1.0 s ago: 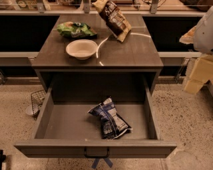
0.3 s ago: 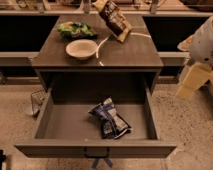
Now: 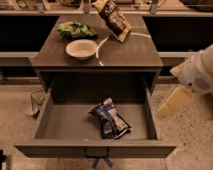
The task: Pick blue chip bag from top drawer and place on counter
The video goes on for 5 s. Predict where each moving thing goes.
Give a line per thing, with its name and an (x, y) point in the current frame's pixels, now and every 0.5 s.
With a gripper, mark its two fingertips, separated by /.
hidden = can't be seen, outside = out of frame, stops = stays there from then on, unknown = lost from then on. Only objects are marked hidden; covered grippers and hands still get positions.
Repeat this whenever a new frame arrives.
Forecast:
blue chip bag: (110, 119) (110, 119) (110, 119) (110, 119) (110, 119) (109, 119) (107, 120) (103, 120) (102, 116) (113, 106) (124, 96)
robot gripper: (159, 116)/(171, 71) (131, 128)/(152, 95) (125, 130)/(149, 99) (115, 130)/(140, 107) (104, 120)/(128, 103) (97, 123)/(118, 107) (94, 131)/(114, 113) (98, 126)/(110, 117) (100, 120)/(111, 111) (111, 110)/(124, 101) (122, 101)/(137, 90)

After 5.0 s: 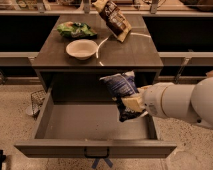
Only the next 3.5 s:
blue chip bag: (124, 96) (132, 72) (134, 55) (130, 43) (119, 33) (116, 32) (115, 40) (115, 40)
robot gripper: (122, 101)/(137, 90) (129, 77)/(144, 68) (131, 61)/(145, 52) (128, 49)/(141, 41) (118, 39)/(130, 30) (114, 36)/(126, 27) (113, 39)/(126, 29) (110, 52)/(138, 33)

